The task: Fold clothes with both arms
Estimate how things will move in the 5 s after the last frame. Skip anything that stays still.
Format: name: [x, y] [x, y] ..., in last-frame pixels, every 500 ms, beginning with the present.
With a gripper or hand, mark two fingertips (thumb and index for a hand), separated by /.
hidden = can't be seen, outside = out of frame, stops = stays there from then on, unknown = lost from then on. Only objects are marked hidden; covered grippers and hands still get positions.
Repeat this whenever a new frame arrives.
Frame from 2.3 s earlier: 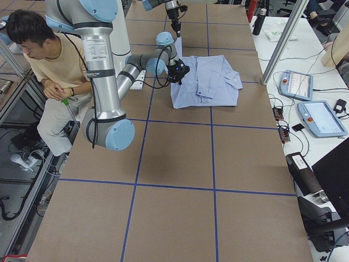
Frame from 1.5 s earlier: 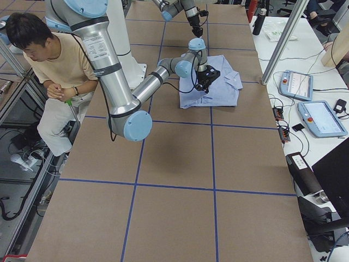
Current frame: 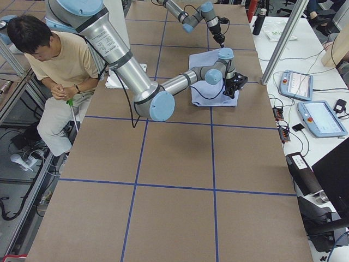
light blue shirt: [214, 78] [214, 80] [214, 81] [214, 81] [214, 81] [214, 81] [209, 83] [203, 86] [191, 88] [177, 91] [171, 92]
green-handled metal rod: [73, 113] [73, 112] [71, 109] [71, 107] [70, 107] [70, 107] [70, 108] [69, 110] [66, 112] [63, 116] [61, 116]
hand on the left: [63, 90]/[63, 97] [64, 89]/[64, 95] [67, 105]/[64, 111] [69, 114]/[66, 120] [71, 115]/[68, 120] [72, 116]/[71, 121] [72, 115]/[71, 121] [71, 114]/[69, 120] [68, 113]/[66, 119] [65, 112]/[63, 118] [64, 112]/[62, 117]
hand on the right: [60, 90]/[59, 97] [60, 88]/[59, 95] [60, 88]/[57, 94] [59, 87]/[56, 93] [59, 88]/[56, 94] [58, 88]/[55, 94] [57, 89]/[55, 95] [57, 90]/[54, 96] [52, 93]/[49, 99] [47, 97]/[44, 103] [44, 98]/[41, 103]
robot's left gripper: [222, 48]/[223, 48] [224, 49]/[226, 49] [223, 42]/[228, 43] [220, 40]/[224, 41] [220, 39]/[225, 40] [219, 38]/[224, 39] [219, 38]/[223, 39] [218, 37]/[223, 38] [215, 40]/[219, 40] [205, 46]/[209, 46] [185, 56]/[189, 57]
robot's right gripper: [233, 98]/[232, 98] [237, 96]/[234, 99] [241, 84]/[232, 94] [214, 89]/[204, 99] [198, 99]/[188, 108] [195, 102]/[189, 107] [194, 102]/[194, 102] [178, 97]/[178, 97] [137, 87]/[137, 88] [132, 82]/[126, 87] [167, 77]/[157, 85]

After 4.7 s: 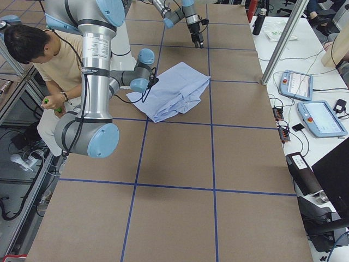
light blue shirt: [171, 92] [171, 92] [171, 92] [172, 91] [173, 89] [175, 88] [189, 83] [194, 81] stops
hand on the left: [63, 112]/[62, 117] [64, 112]/[62, 117] [65, 112]/[63, 117] [64, 112]/[63, 117] [64, 112]/[63, 117] [64, 112]/[63, 117] [66, 113]/[65, 118] [68, 114]/[66, 118] [68, 114]/[67, 118] [61, 109]/[59, 114] [47, 99]/[43, 105]
robot's left gripper: [197, 49]/[201, 49] [182, 59]/[186, 61] [181, 62]/[185, 64] [182, 63]/[184, 64] [182, 64]/[182, 64] [189, 60]/[189, 60] [216, 59]/[217, 59] [230, 60]/[230, 60] [226, 44]/[229, 45] [218, 29]/[219, 29] [216, 28]/[218, 29]
robot's right gripper: [144, 79]/[135, 87] [176, 76]/[165, 85] [178, 76]/[168, 84] [178, 76]/[168, 85] [178, 76]/[168, 85] [178, 75]/[168, 84] [178, 75]/[168, 84] [180, 73]/[170, 82] [187, 71]/[179, 81] [188, 74]/[186, 78] [193, 83]/[193, 83]

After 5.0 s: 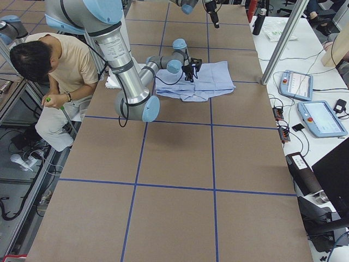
robot's right gripper: [193, 82]/[193, 82] [199, 96]/[199, 96] [200, 93]/[200, 93] [187, 85]/[187, 85] [173, 82]/[167, 87] [168, 85]/[161, 92] [166, 87]/[159, 94] [164, 88]/[157, 95] [163, 88]/[157, 93] [161, 89]/[161, 89] [162, 85]/[161, 85]

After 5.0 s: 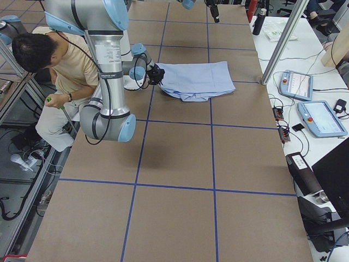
green-handled metal rod: [65, 113] [66, 112] [66, 111] [66, 110] [66, 110] [66, 110] [66, 109] [65, 109] [65, 109] [67, 106] [67, 107]
hand on the left: outside outside outside outside outside outside outside outside [44, 70]/[39, 70] [46, 82]/[43, 86] [47, 89]/[44, 93]
hand on the right: [48, 97]/[45, 103] [49, 96]/[46, 101] [50, 94]/[47, 100] [50, 93]/[46, 99] [50, 93]/[47, 99] [51, 93]/[48, 98] [50, 92]/[47, 98] [49, 92]/[46, 98] [47, 91]/[45, 97] [48, 87]/[42, 92] [49, 89]/[44, 94]
robot's left gripper: [216, 23]/[218, 23] [215, 23]/[217, 23] [204, 28]/[207, 27] [182, 45]/[185, 44] [167, 55]/[170, 55] [156, 61]/[159, 62] [154, 63]/[156, 64] [152, 65]/[154, 66] [152, 65]/[153, 66] [152, 65]/[152, 65] [150, 57]/[150, 57]
robot's right gripper: [162, 85]/[161, 86] [160, 84]/[159, 84] [155, 84]/[155, 84] [154, 83]/[154, 84] [154, 83]/[154, 83] [154, 82]/[154, 82] [154, 82]/[154, 82] stops

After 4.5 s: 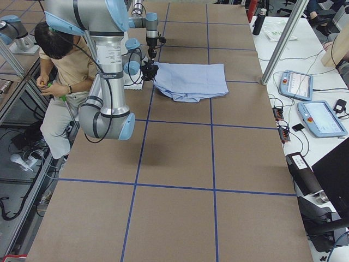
light blue shirt: [190, 81] [191, 81] [191, 80] [192, 79] [196, 79] [200, 79] [203, 80] [205, 80] stops
green-handled metal rod: [67, 106] [67, 107] [67, 108] [68, 109] [69, 110] [69, 112] stops
hand on the left: [46, 83]/[43, 87] [47, 90]/[44, 94] [47, 96]/[45, 100] [49, 100]/[47, 105] [51, 100]/[49, 105] [53, 100]/[51, 104] [52, 101]/[50, 105] [51, 102]/[48, 105] [50, 102]/[47, 106] [51, 101]/[47, 104] [51, 99]/[46, 103]
hand on the right: [48, 87]/[42, 92] [49, 89]/[44, 95] [50, 92]/[46, 98] [51, 94]/[47, 100] [53, 96]/[49, 102] [55, 98]/[51, 104] [54, 98]/[51, 105] [54, 98]/[51, 105] [54, 98]/[50, 105] [56, 99]/[52, 106] [57, 100]/[54, 106]
robot's left gripper: [152, 64]/[152, 64] [150, 57]/[150, 57] [159, 50]/[159, 50] [180, 48]/[180, 48] [194, 50]/[194, 50] [205, 51]/[205, 51] [215, 53]/[215, 53] [219, 57]/[219, 57] [223, 59]/[223, 59] [227, 52]/[230, 52] [228, 41]/[231, 41]
robot's right gripper: [155, 81]/[154, 82] [154, 78]/[154, 79] [156, 71]/[156, 71] [173, 73]/[173, 73] [188, 76]/[187, 77] [204, 78]/[204, 78] [215, 82]/[214, 82] [220, 84]/[220, 85] [228, 83]/[224, 87] [237, 77]/[229, 85] [222, 76]/[218, 81]

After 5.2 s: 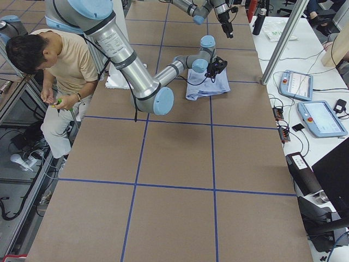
robot's left gripper: [229, 38]/[231, 39] [229, 36]/[231, 36] [228, 36]/[231, 36] [228, 36]/[231, 36] [226, 35]/[228, 35] [220, 29]/[221, 29] [215, 18]/[214, 18] [211, 7]/[208, 9] outside/[206, 1] outside outside
robot's right gripper: [214, 77]/[212, 79] [204, 79]/[204, 79] [217, 90]/[217, 90] [229, 91]/[229, 91] [228, 78]/[228, 78] [219, 80]/[219, 81] [220, 94]/[216, 103] [219, 121]/[218, 135] [211, 143]/[213, 160] [204, 150]/[207, 167] [199, 149]/[200, 168]

